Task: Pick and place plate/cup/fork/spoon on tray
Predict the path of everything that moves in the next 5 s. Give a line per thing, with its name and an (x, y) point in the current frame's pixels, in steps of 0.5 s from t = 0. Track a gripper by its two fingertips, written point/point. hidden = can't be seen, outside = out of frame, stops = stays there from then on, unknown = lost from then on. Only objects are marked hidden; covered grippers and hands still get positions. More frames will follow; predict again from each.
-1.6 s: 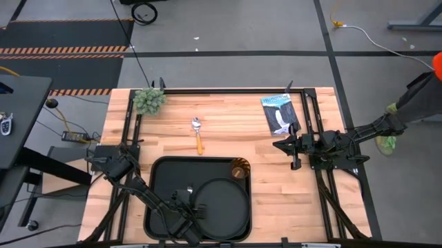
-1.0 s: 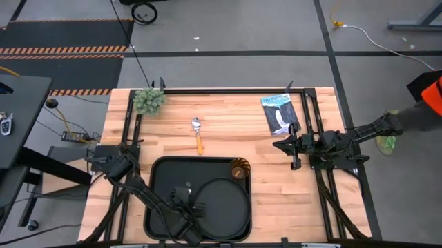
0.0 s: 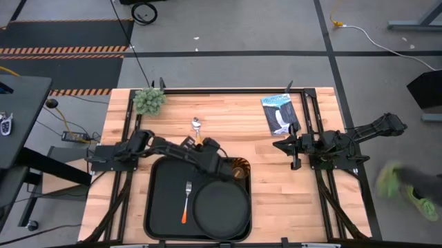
left gripper: (211, 165)/(218, 170) (203, 154)/(211, 158) (196, 143)/(205, 145) (194, 139)/(203, 141) (195, 140)/(204, 141) (197, 139)/(201, 141) (198, 139)/(201, 141) (195, 138)/(199, 140) stops

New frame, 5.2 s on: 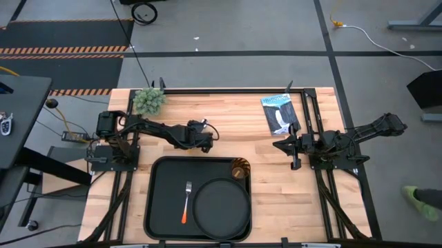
spoon with yellow-orange handle: (197, 135) (195, 134) (190, 158) (182, 175) (175, 192) (175, 194) stops
left gripper: (193, 138)/(197, 140) (192, 137)/(195, 138) (186, 162)/(189, 163) (178, 179)/(182, 181) (171, 197)/(174, 198) (171, 199)/(175, 200) (172, 201)/(175, 202) (171, 201)/(176, 203) (168, 200)/(178, 203) (184, 187)/(191, 190) (197, 171)/(201, 175)

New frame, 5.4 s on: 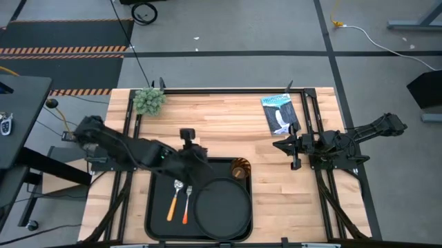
left gripper: (203, 155)/(205, 158) (205, 145)/(205, 147) (203, 141)/(203, 142) (196, 139)/(196, 140) (188, 135)/(188, 137) (184, 137)/(184, 138) (181, 135)/(181, 136) (179, 133)/(179, 135) (177, 132)/(177, 133) stops

